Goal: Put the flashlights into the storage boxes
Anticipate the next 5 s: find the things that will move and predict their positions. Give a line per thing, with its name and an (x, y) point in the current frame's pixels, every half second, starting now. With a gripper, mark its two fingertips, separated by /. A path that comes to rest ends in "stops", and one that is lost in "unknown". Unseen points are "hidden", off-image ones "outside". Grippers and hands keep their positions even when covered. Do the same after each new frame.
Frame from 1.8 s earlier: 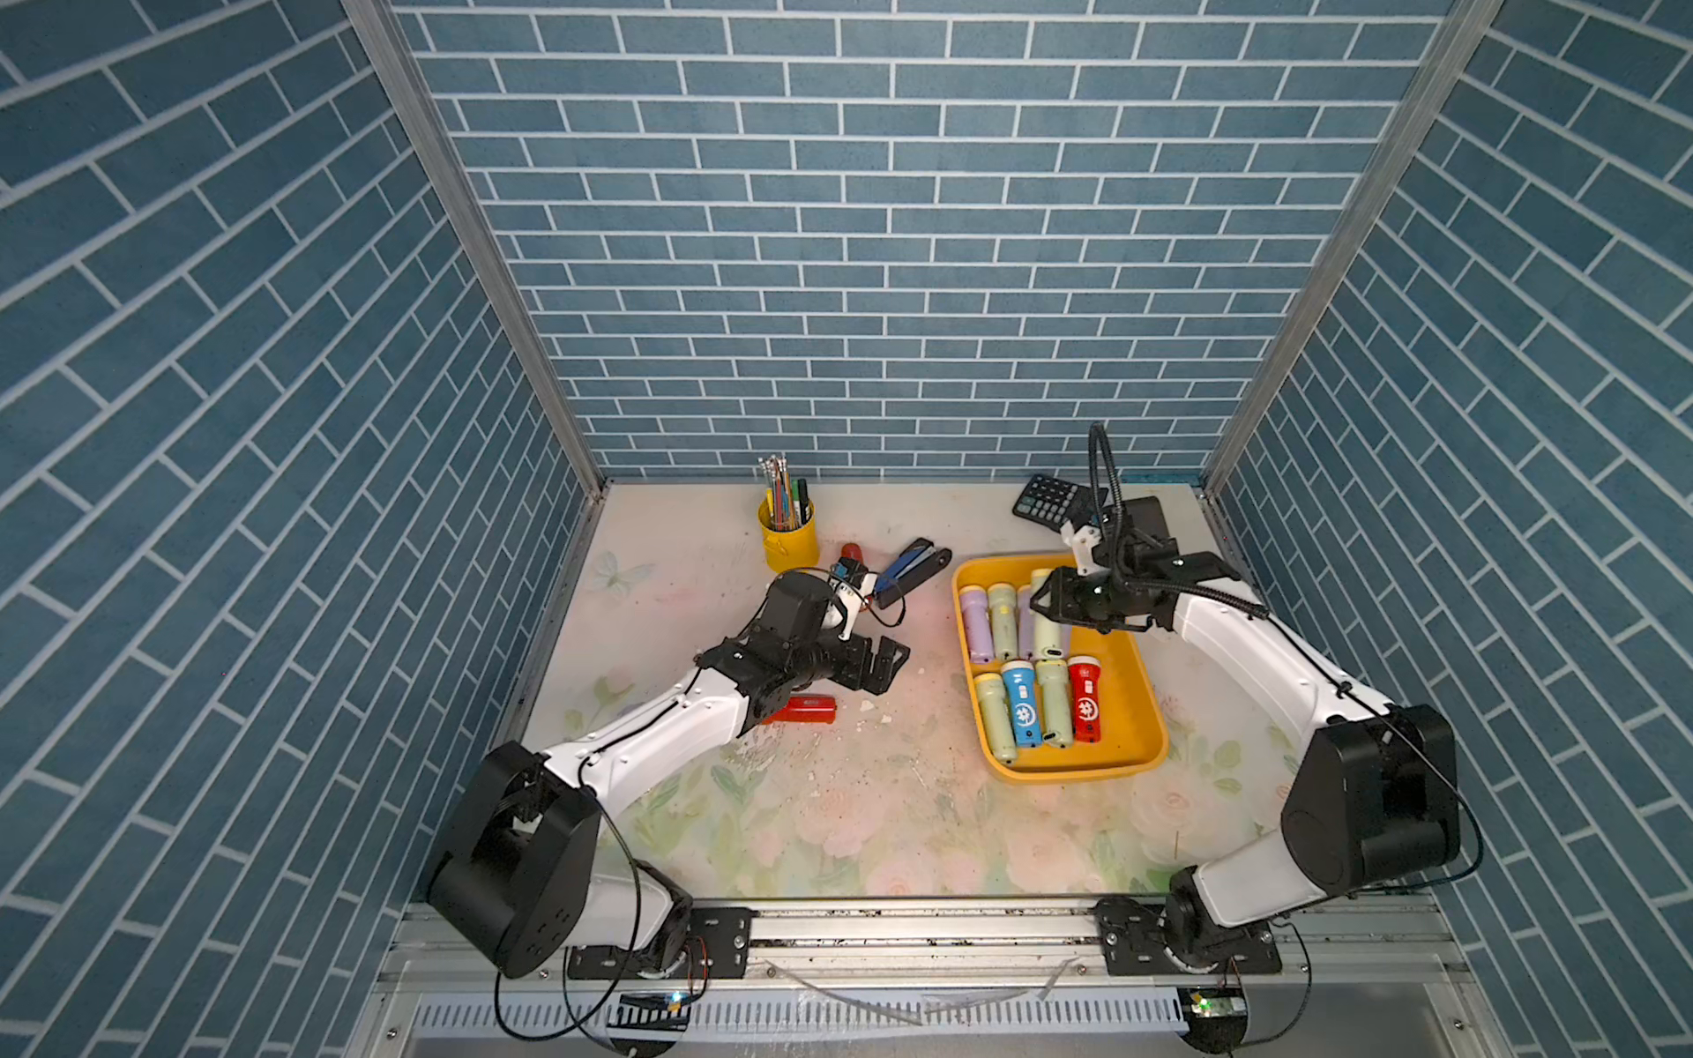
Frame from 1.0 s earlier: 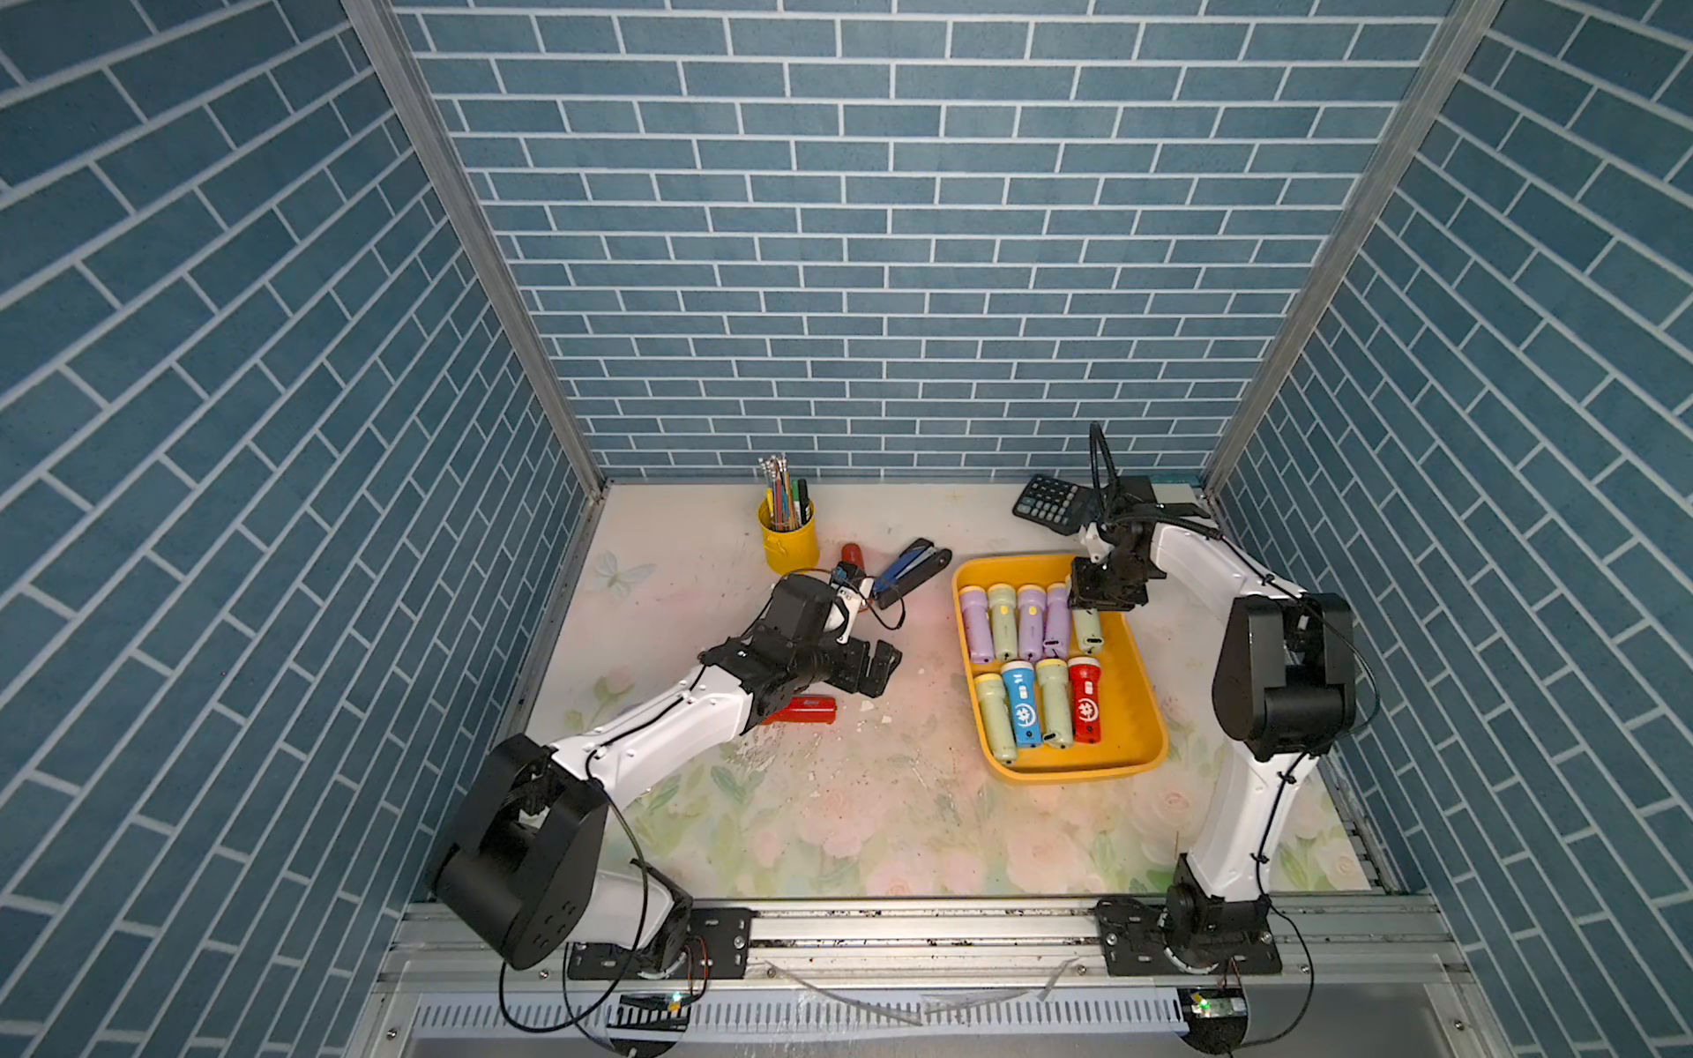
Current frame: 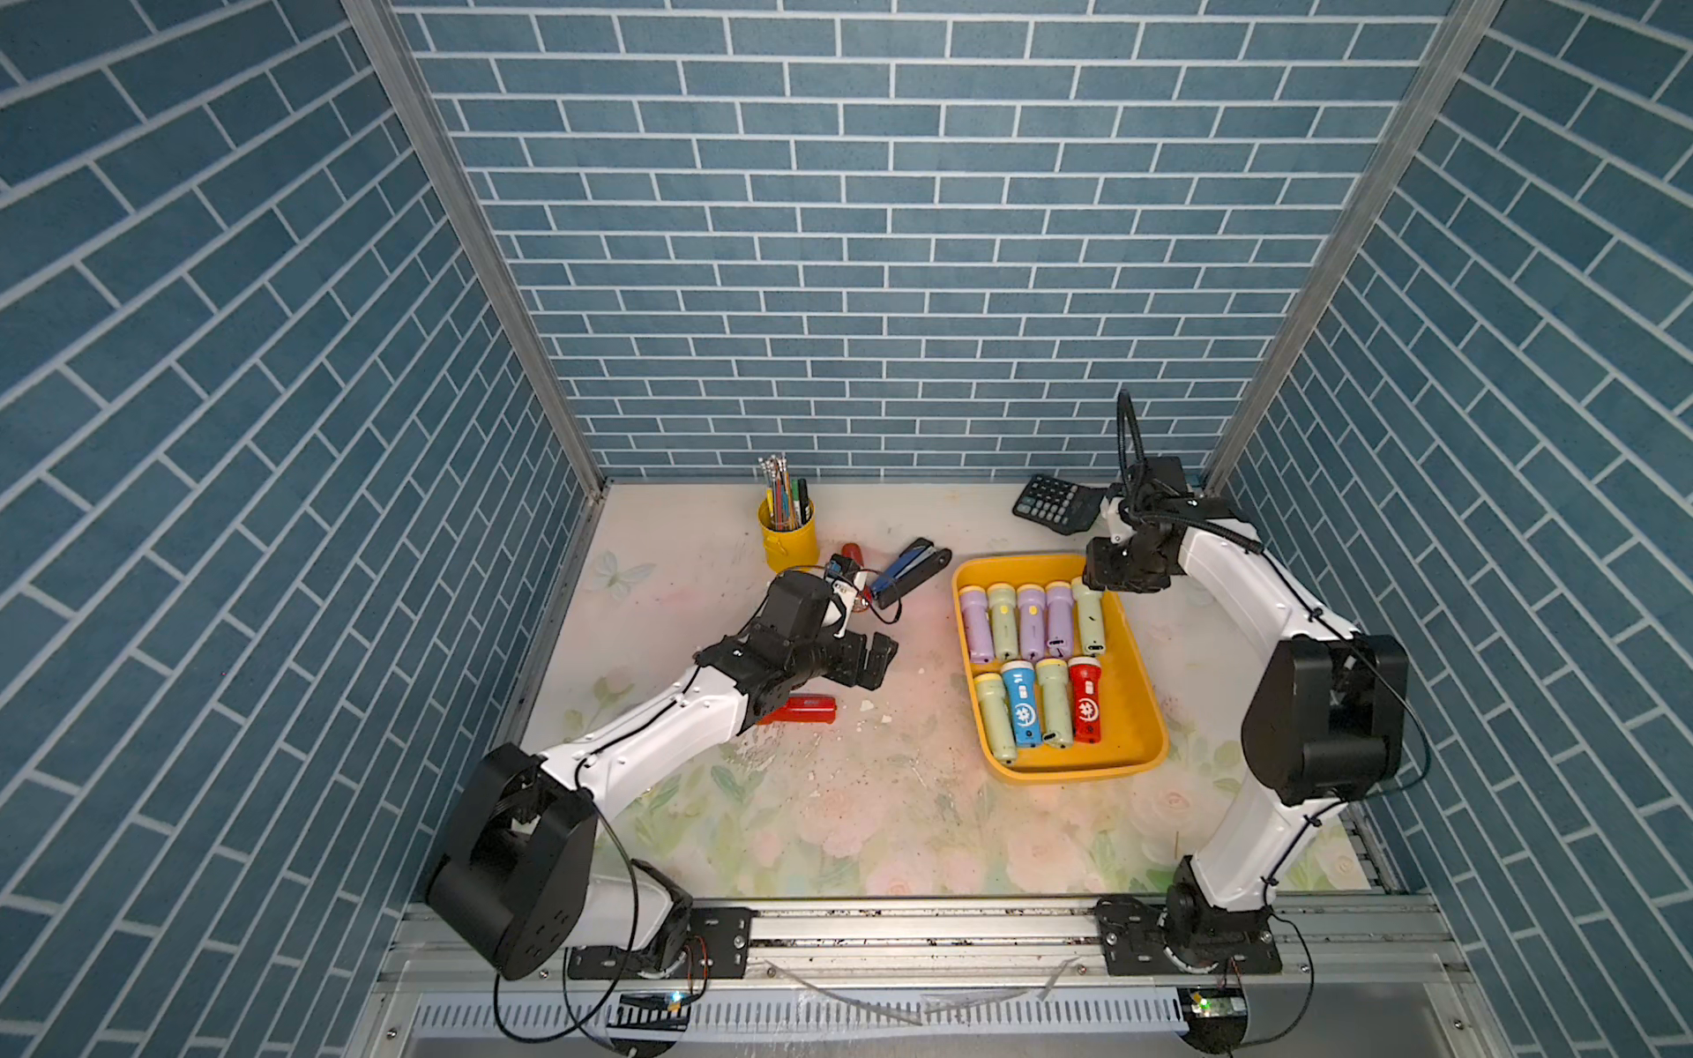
red flashlight with white rim: (854, 577) (854, 577) (854, 577) (854, 577) (854, 577) (851, 581) (849, 583) (857, 633) (867, 690) (874, 726) (882, 762)
robot's left gripper: (839, 628)/(896, 648) (818, 642)/(877, 652) (814, 596)/(862, 597) (826, 570)/(869, 574) (834, 560)/(867, 562) (840, 555)/(860, 556) (844, 562)/(866, 564) (875, 585)/(892, 599) (903, 693)/(900, 718) (923, 748)/(909, 772) (922, 773)/(906, 797)
robot's right gripper: (1083, 580)/(1113, 581) (1008, 614)/(1036, 609) (978, 610)/(1005, 608) (978, 624)/(1004, 622) (980, 633)/(1006, 632) (979, 634)/(1005, 632) (984, 628)/(1009, 626) (1001, 614)/(1025, 613) (1013, 614)/(1035, 614) (1011, 619)/(1033, 619) (1002, 633)/(1023, 634)

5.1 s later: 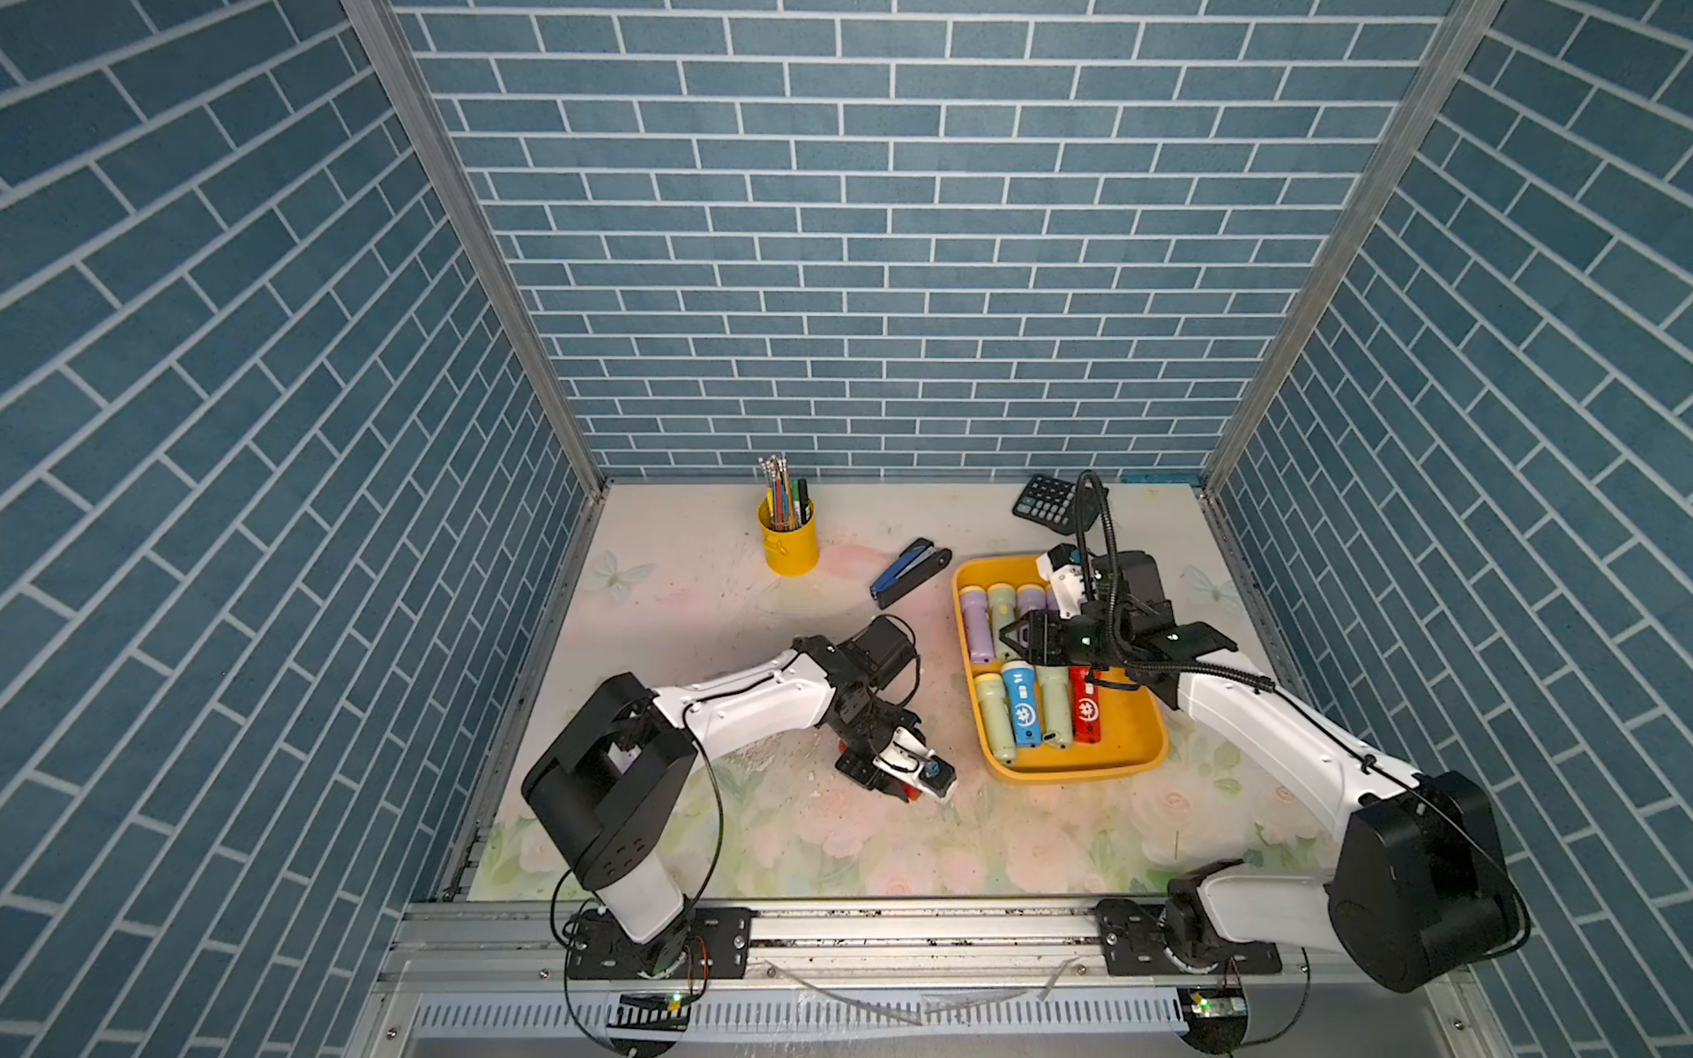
robot's left gripper: (924, 776)/(908, 799) (925, 801)/(907, 823) (932, 788)/(912, 818) (943, 738)/(919, 810) (892, 683)/(917, 754) (809, 681)/(868, 708) (774, 715)/(836, 713) (756, 736)/(817, 720) (752, 745)/(811, 724) stops
robot's right gripper: (1002, 633)/(1023, 634) (1001, 637)/(1022, 638) (1001, 640)/(1022, 641) (998, 645)/(1019, 645) (973, 665)/(996, 661) (951, 703)/(973, 690) (934, 740)/(956, 720) (911, 771)/(932, 745) (890, 806)/(908, 779) (904, 805)/(919, 781) (905, 798)/(918, 777)

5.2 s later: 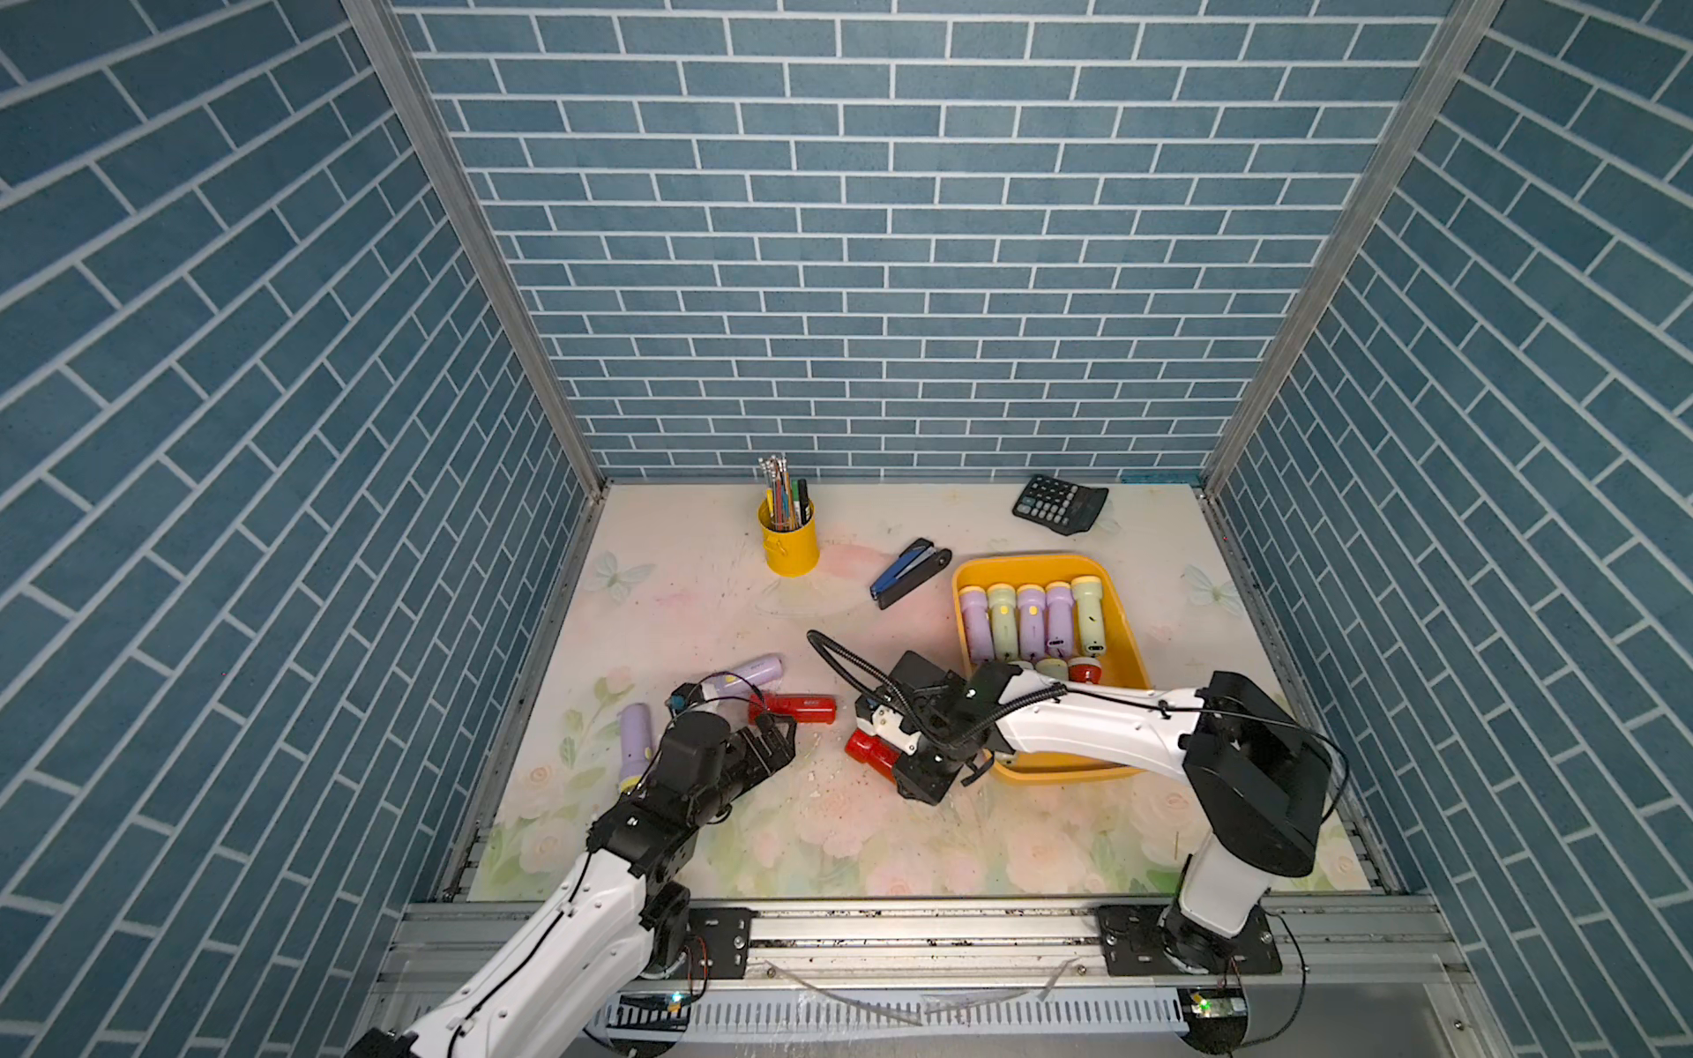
red flashlight with white rim: (886, 764) (926, 695) (1015, 648) (1051, 650) (1040, 633) (1027, 615) hidden hidden (1024, 616) stops
robot's left gripper: (745, 754)/(793, 722) (757, 753)/(803, 722) (808, 719)/(847, 699) (819, 708)/(855, 691) (818, 710)/(855, 693) (811, 710)/(850, 695) (795, 702)/(838, 688) (748, 699)/(798, 688) (718, 718)/(763, 694) stops
robot's right gripper: (904, 791)/(918, 771) (928, 728)/(945, 716) (1008, 677)/(1025, 678) (1043, 677)/(1060, 684) (1025, 637)/(1042, 644) (1021, 629)/(1043, 637) (1026, 602)/(1049, 607) (969, 636)/(994, 627) (859, 703)/(872, 670) (813, 709)/(819, 672) (796, 720)/(798, 687)

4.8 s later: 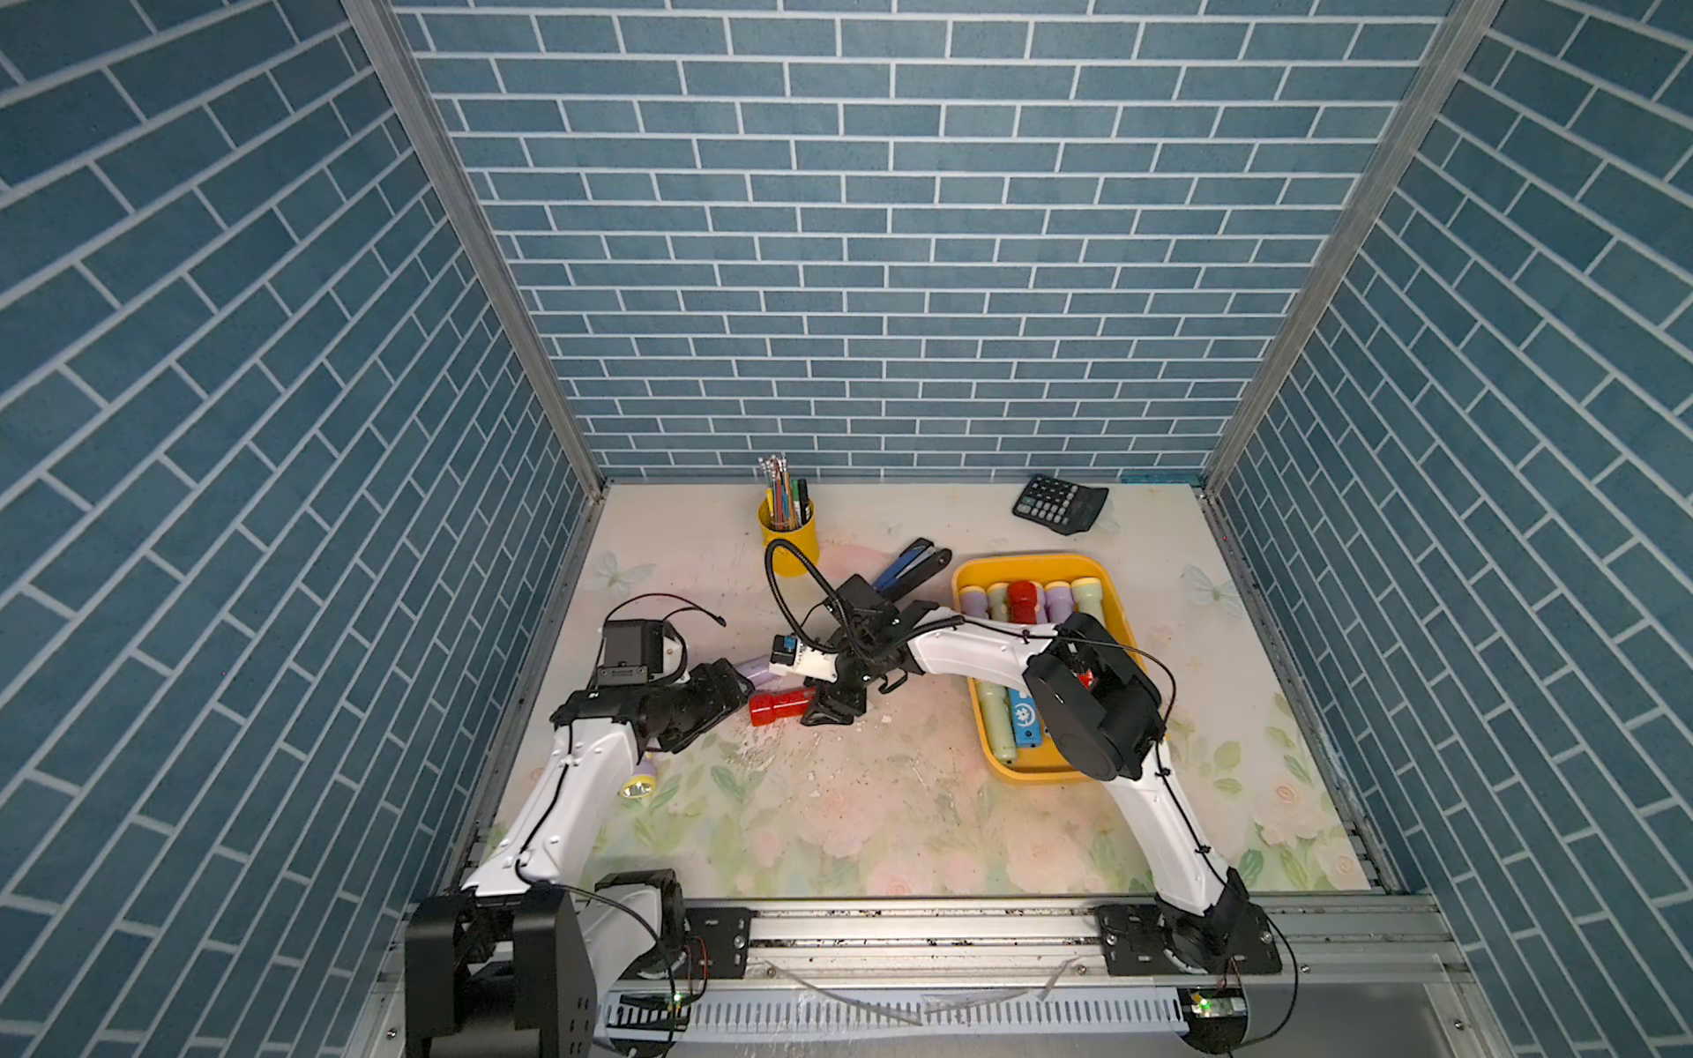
plain red flashlight: (791, 704) (789, 699) (855, 689) (938, 677) (985, 660) (1010, 641) (1034, 622) (1036, 610) (1037, 632) (1045, 676) (1052, 702)
robot's left gripper: (713, 716)/(753, 687) (714, 715)/(753, 687) (715, 709)/(752, 683) (777, 702)/(818, 687) (867, 678)/(907, 673) (897, 668)/(936, 665) stops
robot's right gripper: (802, 724)/(805, 689) (794, 716)/(795, 695) (831, 716)/(832, 692) (935, 702)/(947, 684) (1009, 674)/(1027, 672) (1029, 663)/(1045, 668) (1025, 630)/(1042, 636) (1022, 617)/(1039, 624) (1027, 627)/(1045, 633) (1032, 690)/(1052, 696) (1039, 698)/(1066, 706)

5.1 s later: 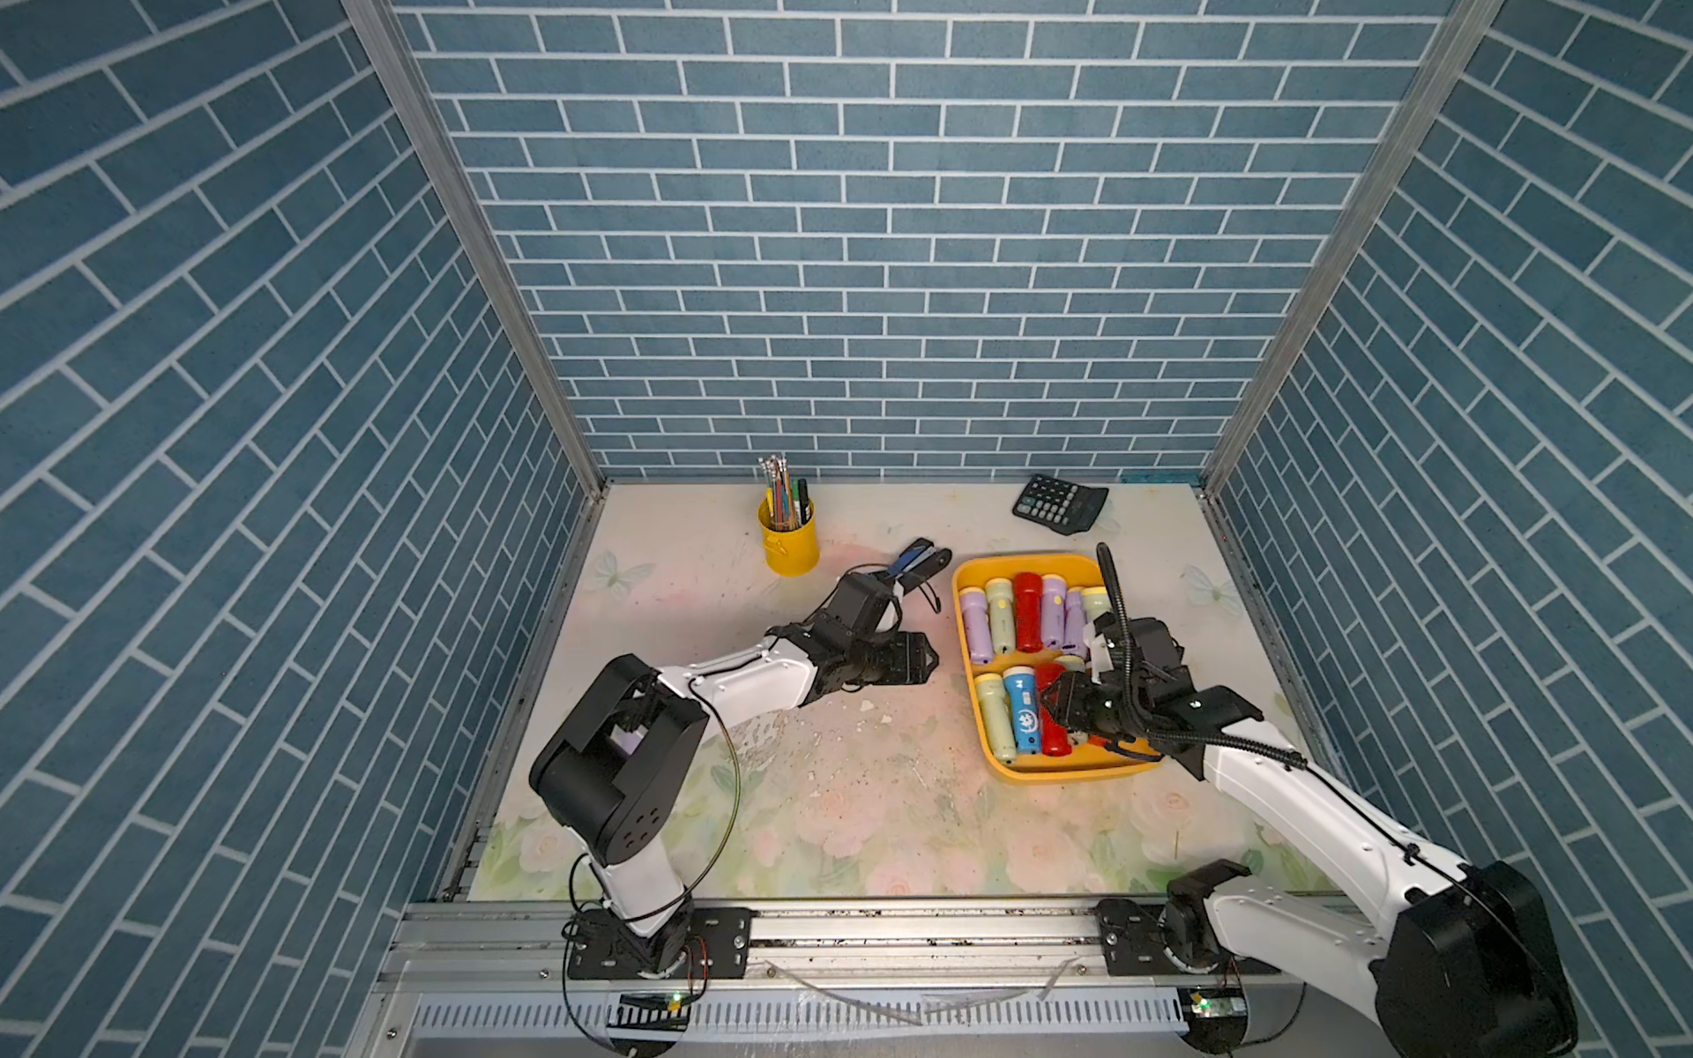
robot's left gripper: (898, 662)/(937, 661) (869, 655)/(910, 651) (779, 664)/(824, 657) (734, 679)/(780, 674) (729, 656)/(775, 653) (735, 650)/(779, 648) (743, 654)/(784, 652) (753, 663)/(793, 660) (767, 682)/(806, 680) (750, 674)/(793, 657) (729, 690)/(755, 652)
robot's right gripper: (1042, 698)/(1067, 706) (1025, 706)/(1049, 709) (972, 685)/(997, 679) (962, 683)/(987, 674) (962, 683)/(987, 674) (961, 680)/(986, 671) (960, 680)/(985, 670) (960, 678)/(985, 668) (960, 676)/(986, 665) (954, 675)/(980, 664) (951, 665)/(977, 653)

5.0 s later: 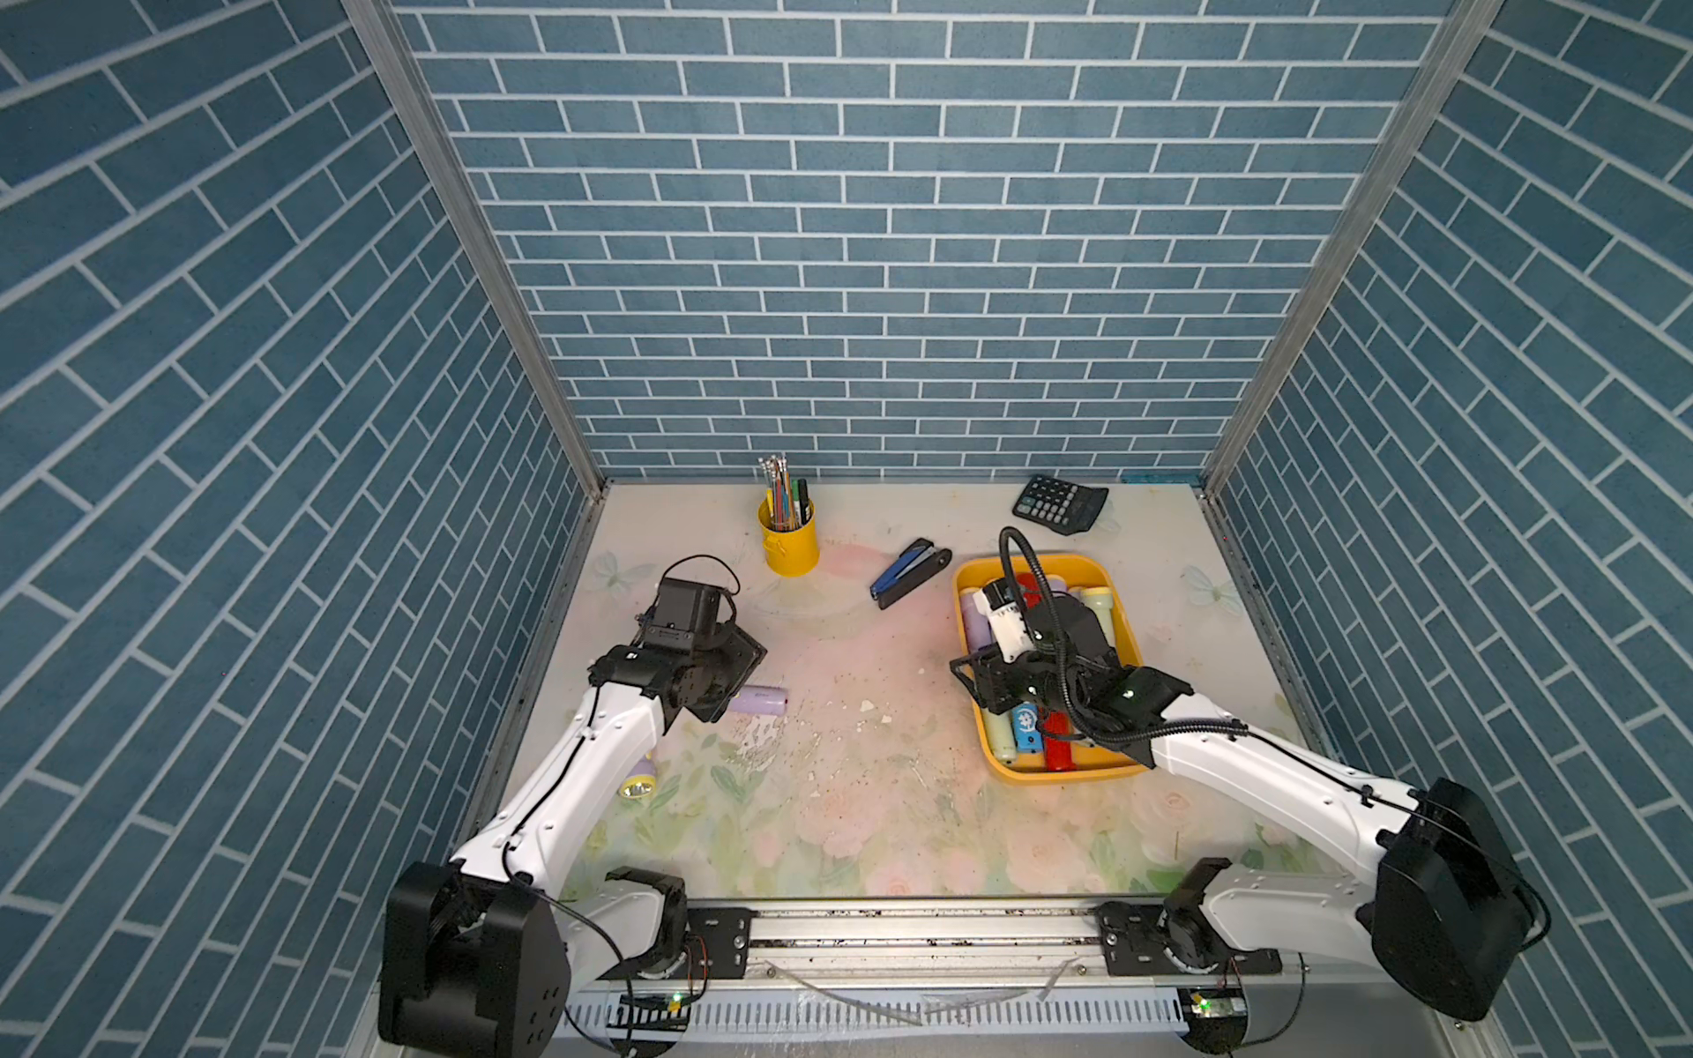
purple flashlight with yellow rim: (743, 701) (743, 701) (743, 701) (743, 698) (743, 696) (780, 673) (863, 664) (949, 673) (983, 683) (1007, 713) (1026, 730)
robot's left gripper: (730, 688)/(758, 650) (736, 715)/(756, 674) (754, 721)/(771, 680) (759, 722)/(773, 685) (762, 718)/(771, 696) (783, 691)/(796, 669) (884, 654)/(905, 640) (951, 689)/(976, 681) (977, 696)/(1002, 690) (1002, 732)/(1028, 728) (1005, 721)/(1042, 717)
robot's right gripper: (952, 666)/(978, 654) (953, 666)/(979, 652) (957, 667)/(984, 651) (957, 667)/(984, 651) (958, 668)/(985, 651) (979, 659)/(1007, 647) (1052, 651)/(1084, 651) (1119, 633)/(1148, 647) stops

